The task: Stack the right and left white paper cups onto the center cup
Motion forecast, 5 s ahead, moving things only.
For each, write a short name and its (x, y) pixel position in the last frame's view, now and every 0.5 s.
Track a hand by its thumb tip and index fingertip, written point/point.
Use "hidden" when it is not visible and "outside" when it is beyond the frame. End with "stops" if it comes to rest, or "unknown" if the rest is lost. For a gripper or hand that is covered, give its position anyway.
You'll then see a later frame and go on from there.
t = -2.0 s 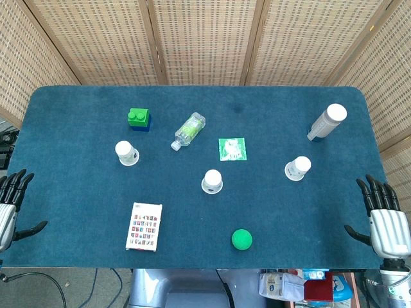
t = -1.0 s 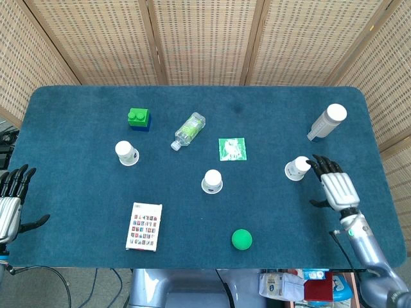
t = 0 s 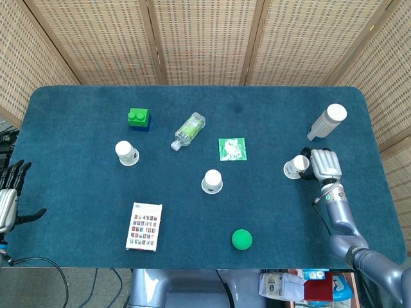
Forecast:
white paper cup: (296, 167) (279, 165) (244, 165) (209, 173) (211, 175) (212, 174) (213, 176) (213, 180) stops
left robot hand: (46, 209)/(31, 163) (47, 209)/(32, 163) (50, 211)/(36, 164) (51, 213)/(39, 166) (50, 212)/(38, 166) (51, 212)/(39, 166) (51, 212)/(39, 166) (53, 211)/(41, 164) (65, 200)/(58, 153) (101, 179)/(109, 136) (121, 169)/(128, 128)
right robot hand: (299, 174)/(301, 153) (284, 172)/(285, 151) (251, 174)/(248, 150) (216, 180)/(211, 157) (217, 182)/(212, 158) (218, 180)/(213, 157) (220, 183)/(212, 155) (230, 191)/(214, 148) (268, 195)/(258, 152) (310, 215)/(308, 172) (322, 217)/(323, 174)

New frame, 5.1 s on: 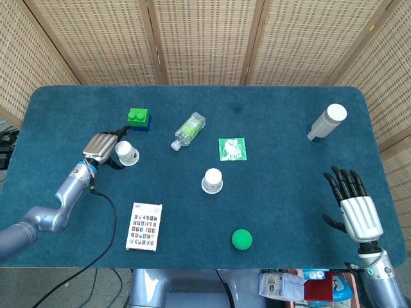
white paper cup: (127, 153) (127, 153) (129, 150) (143, 147) (181, 166) (201, 172) (205, 171) (207, 172) stops
left robot hand: (124, 167)/(130, 127) (126, 160)/(130, 133) (128, 156)/(129, 136) (141, 155)/(144, 132) (175, 175)/(186, 151) (197, 180)/(208, 158) (201, 180)/(212, 158) (203, 181)/(217, 155) (189, 175)/(204, 139) (177, 167)/(192, 123) (195, 170)/(212, 128)
right robot hand: (323, 216)/(324, 173) (325, 215)/(327, 172) (326, 214)/(328, 171) (326, 214)/(329, 170) (327, 214)/(330, 170) (327, 215)/(330, 170) (328, 214)/(332, 170) (329, 213)/(334, 169) (329, 213)/(334, 169) (329, 213)/(333, 169) (331, 212)/(337, 167)

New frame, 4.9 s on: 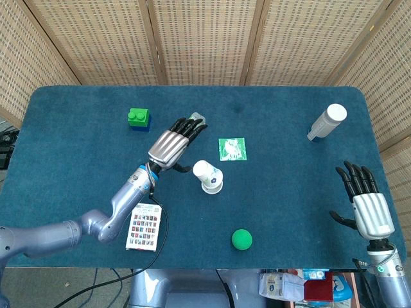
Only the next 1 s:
left robot hand: (191, 168)/(207, 126) (211, 176)/(232, 136) (199, 164)/(216, 119)

